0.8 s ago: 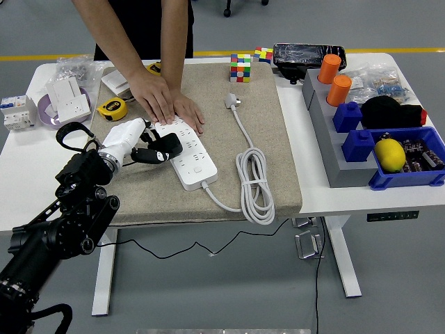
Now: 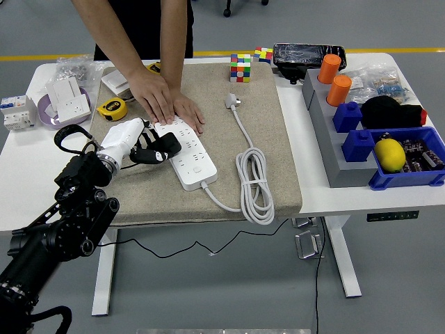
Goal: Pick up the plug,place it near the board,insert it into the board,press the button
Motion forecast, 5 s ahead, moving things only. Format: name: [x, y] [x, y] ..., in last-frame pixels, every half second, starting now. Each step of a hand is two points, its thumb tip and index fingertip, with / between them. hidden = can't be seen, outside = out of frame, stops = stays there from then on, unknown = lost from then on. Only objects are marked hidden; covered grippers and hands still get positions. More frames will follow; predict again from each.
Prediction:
black power adapter plug: [165, 146] [163, 141] [146, 126] [125, 148] [127, 159] stops
white and black robot hand: [165, 157]/[157, 137] [163, 150]/[154, 132] [146, 137]/[138, 118] [127, 159]/[117, 141] [129, 168]/[119, 150] [128, 150]/[117, 127] [108, 96]/[99, 90] [37, 79]/[62, 84] [30, 84]/[63, 89] [56, 87]/[81, 91] [60, 82]/[86, 88]
human hand on the left: [169, 102]/[172, 120] [172, 106]/[176, 126] [172, 107]/[176, 127] [142, 17]/[149, 29] [121, 17]/[125, 26] [118, 21]/[122, 29] [106, 28]/[108, 34] [94, 35]/[93, 42] [90, 45]/[90, 53] [92, 43]/[94, 52] [92, 44]/[94, 52]
human hand on the right: [154, 124]/[198, 135] [153, 125]/[198, 135] [153, 125]/[198, 135] [152, 126]/[198, 136] [152, 126]/[198, 136] [152, 126]/[198, 136] [155, 111]/[194, 120] [164, 47]/[169, 52] [130, 16]/[132, 22] [112, 0]/[106, 3] [113, 0]/[108, 3]

